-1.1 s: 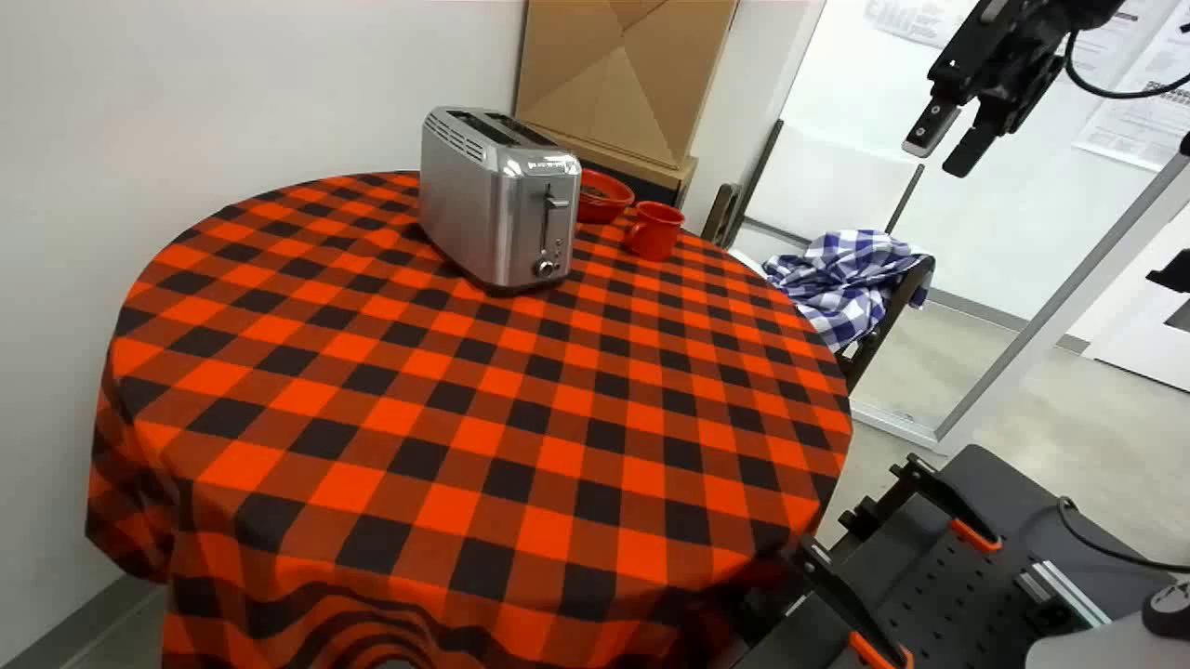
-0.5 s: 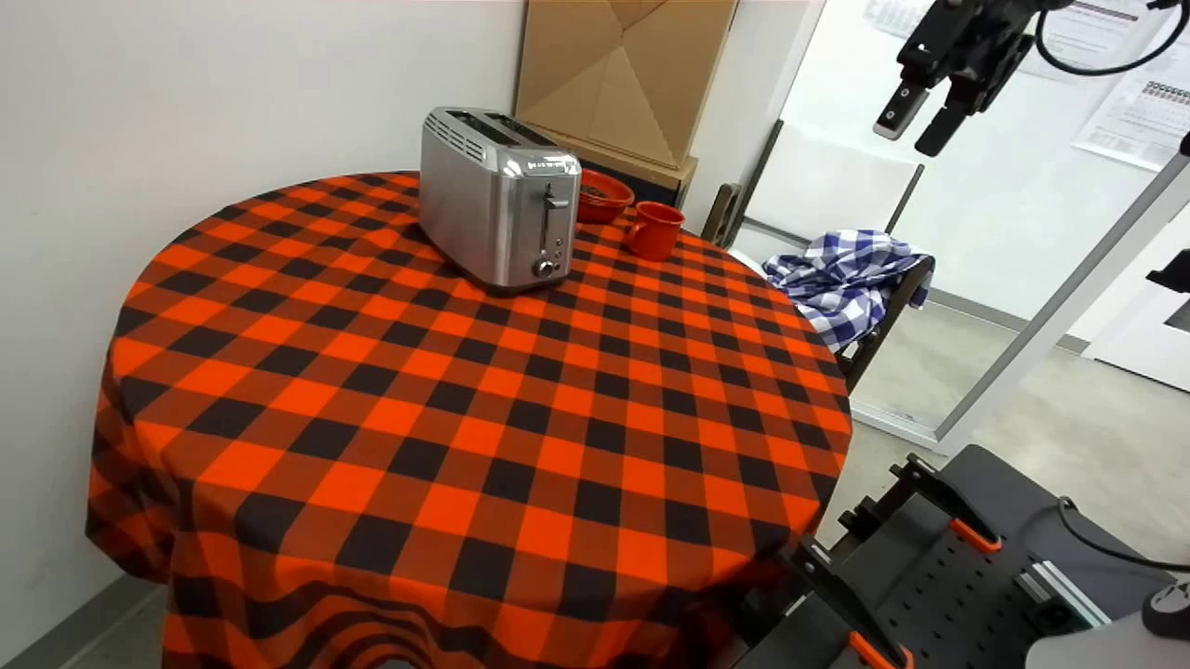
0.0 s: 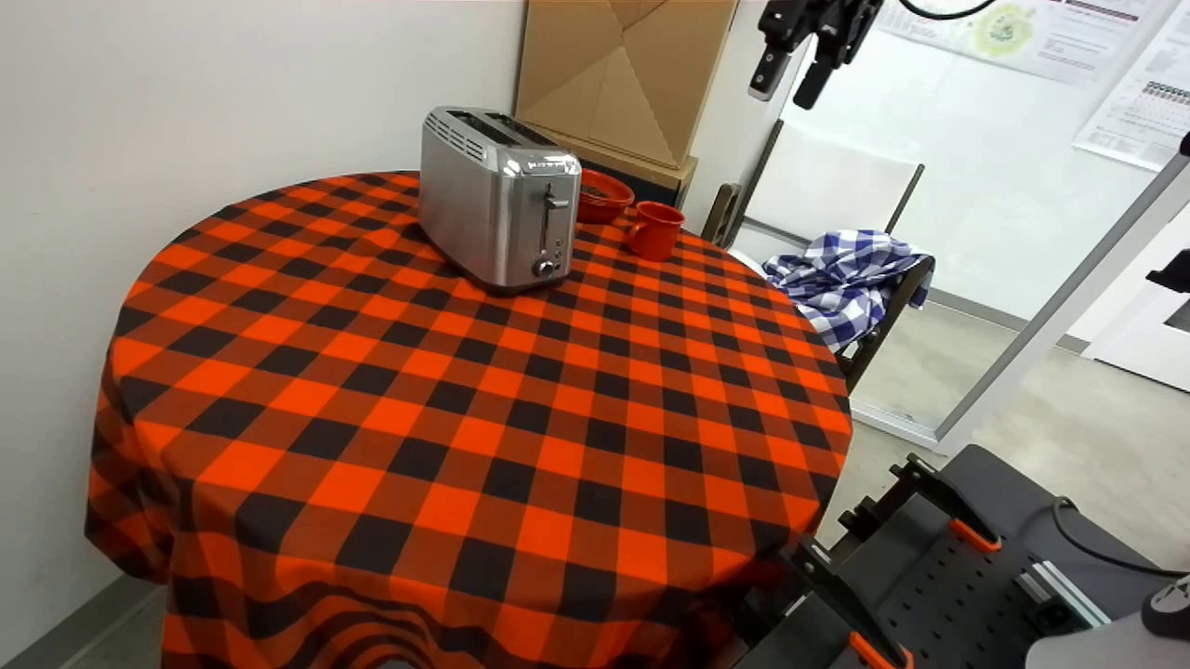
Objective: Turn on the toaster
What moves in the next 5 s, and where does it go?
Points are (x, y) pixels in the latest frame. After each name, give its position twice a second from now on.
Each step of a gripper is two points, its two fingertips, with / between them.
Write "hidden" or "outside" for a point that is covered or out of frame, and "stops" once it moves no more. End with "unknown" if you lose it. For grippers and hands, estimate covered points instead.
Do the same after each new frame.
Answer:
toaster lever: (558, 203) (558, 203) (558, 203) (558, 203) (556, 201) (553, 199) (549, 223) (545, 247) stops
gripper: (800, 105)/(758, 99) (694, 112)/(675, 114) (606, 125)/(605, 126) (580, 154)/(580, 154) (569, 177)/(568, 177) (561, 182)/(560, 182) (545, 214)/(544, 214) (544, 238)/(543, 239) (559, 234)/(548, 239) (604, 191)/(571, 198) (684, 176)/(659, 176)

